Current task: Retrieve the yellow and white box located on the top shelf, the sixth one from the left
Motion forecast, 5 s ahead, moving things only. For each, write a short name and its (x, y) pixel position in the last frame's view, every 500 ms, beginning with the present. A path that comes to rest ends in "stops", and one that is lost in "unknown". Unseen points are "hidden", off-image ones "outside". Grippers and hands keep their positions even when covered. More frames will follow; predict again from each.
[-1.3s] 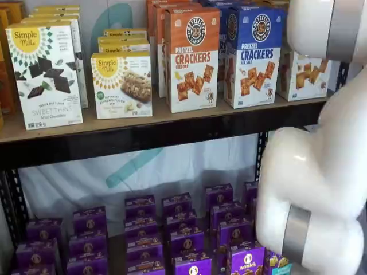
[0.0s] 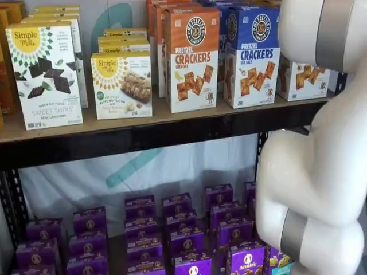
yellow and white pretzel cracker box: (307, 52) (307, 52) (307, 52) (307, 52) (307, 52) (308, 52) (308, 52) (308, 52) (310, 54) (311, 56) (311, 69)

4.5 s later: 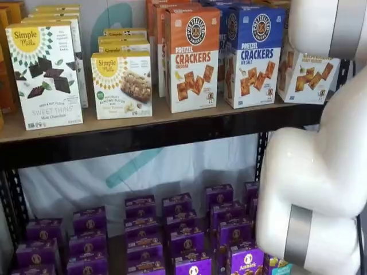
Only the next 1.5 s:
yellow and white pretzel cracker box: (311, 56) (311, 69) (310, 83) (310, 97)

